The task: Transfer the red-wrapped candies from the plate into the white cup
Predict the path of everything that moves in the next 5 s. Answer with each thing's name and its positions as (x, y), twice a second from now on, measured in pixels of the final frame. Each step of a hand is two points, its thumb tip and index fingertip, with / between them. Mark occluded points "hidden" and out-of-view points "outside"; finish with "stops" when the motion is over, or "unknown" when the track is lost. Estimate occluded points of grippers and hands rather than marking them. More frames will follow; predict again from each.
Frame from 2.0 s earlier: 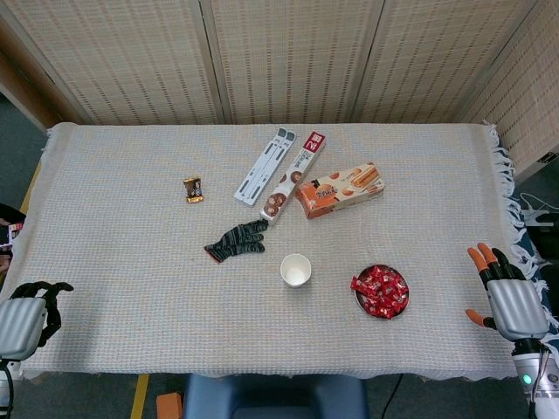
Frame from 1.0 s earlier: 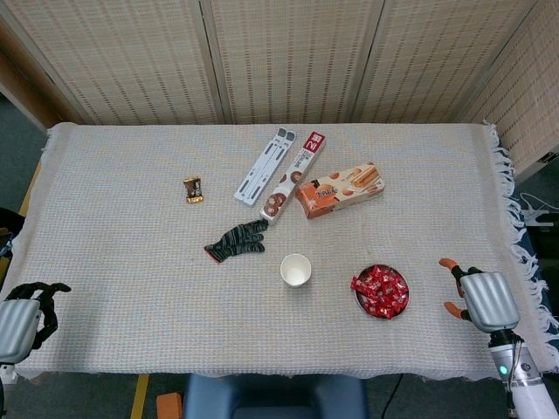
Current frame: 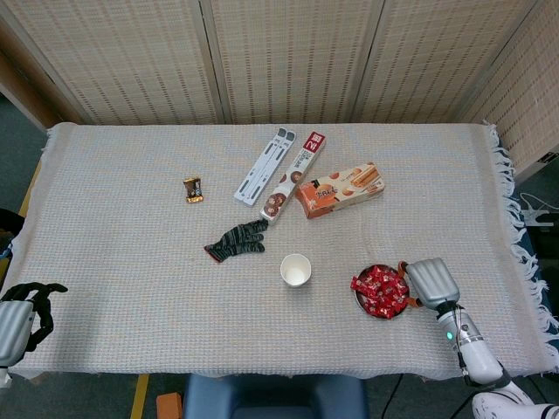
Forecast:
red-wrapped candy: (397, 289) (397, 289) (396, 289) (391, 286) (365, 276) (327, 270) (309, 269) (298, 265) (295, 272) stops
right robot hand: (407, 299)/(401, 274) (396, 297)/(391, 279) (397, 295)/(393, 283) (394, 290)/(392, 282) (367, 279)/(365, 271) (329, 273)/(327, 266) (312, 273)/(309, 266) (303, 268)/(298, 261) (310, 273)/(295, 245) (364, 287)/(350, 260) (376, 291)/(364, 269)

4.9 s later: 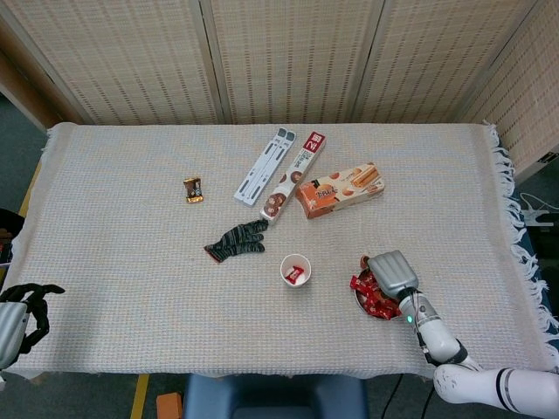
red-wrapped candy: (372, 281) (372, 282) (376, 285) (377, 284) (355, 277) (321, 271) (300, 269) (296, 271) stops
right robot hand: (376, 292)/(363, 267) (376, 290)/(368, 275) (380, 288)/(375, 278) (380, 287)/(376, 280) (357, 280)/(354, 273) (322, 274)/(319, 267) (302, 273)/(299, 265) (300, 274)/(292, 258) (316, 279)/(302, 253) (352, 292)/(339, 267) (371, 301)/(361, 277)

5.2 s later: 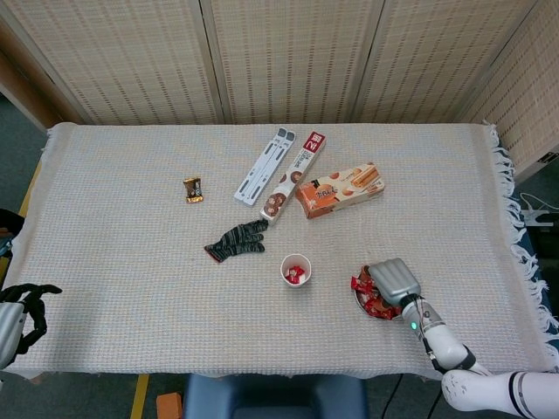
red-wrapped candy: (368, 291) (369, 292) (372, 292) (375, 292) (372, 290) (342, 278) (304, 270) (300, 273) stops
right robot hand: (372, 302)/(364, 278) (374, 303)/(365, 281) (376, 301)/(369, 284) (379, 298)/(374, 287) (375, 295)/(370, 285) (342, 282)/(338, 273) (303, 274)/(300, 265) (301, 278)/(293, 265) (339, 282)/(328, 256) (390, 295)/(378, 263) (404, 300)/(391, 267)

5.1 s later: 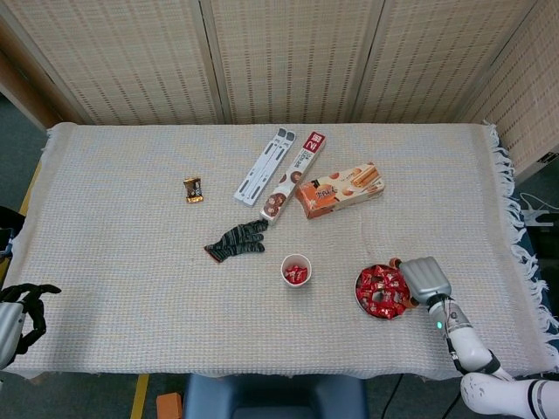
red-wrapped candy: (396, 285) (396, 285) (397, 288) (399, 291) (397, 289) (366, 281) (322, 277) (310, 272) (306, 267) (298, 269) (298, 266)
right robot hand: (404, 301)/(392, 267) (404, 303)/(391, 273) (403, 302)/(394, 280) (404, 300)/(398, 284) (400, 296)/(396, 284) (370, 286)/(366, 275) (325, 283)/(321, 270) (313, 280)/(309, 267) (310, 276)/(306, 263) (308, 276)/(303, 264) (307, 278)/(301, 260)

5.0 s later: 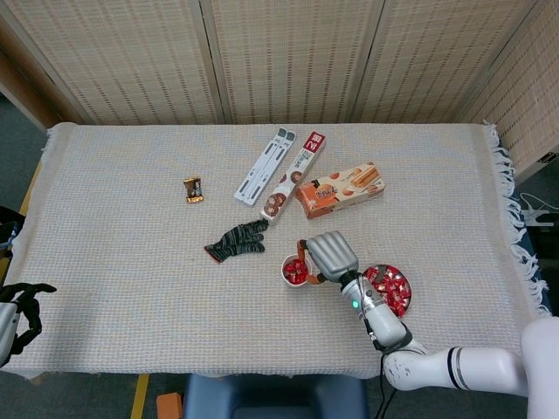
red-wrapped candy: (390, 287) (390, 287) (390, 287) (390, 288) (392, 290) (385, 286) (358, 278) (314, 271) (299, 271) (293, 270) (292, 270)
right robot hand: (307, 278)/(301, 260) (378, 294)/(366, 267) (396, 299)/(383, 272) (396, 299)/(386, 276) (395, 297)/(390, 284) (388, 293)/(384, 281) (359, 284)/(355, 273) (313, 277)/(309, 265) (298, 277)/(294, 265) (293, 277)/(289, 264) (291, 277)/(286, 263)

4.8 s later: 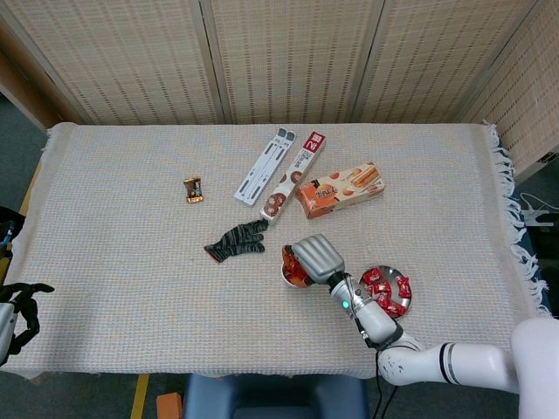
right robot hand: (291, 277)/(286, 264) (291, 278)/(284, 262) (306, 284)/(295, 261) (351, 289)/(339, 262) (379, 296)/(364, 266) (386, 302)/(370, 270) (389, 303)/(373, 271) (396, 308)/(383, 278) (397, 306)/(386, 282) (400, 306)/(392, 289) (401, 306)/(394, 292)

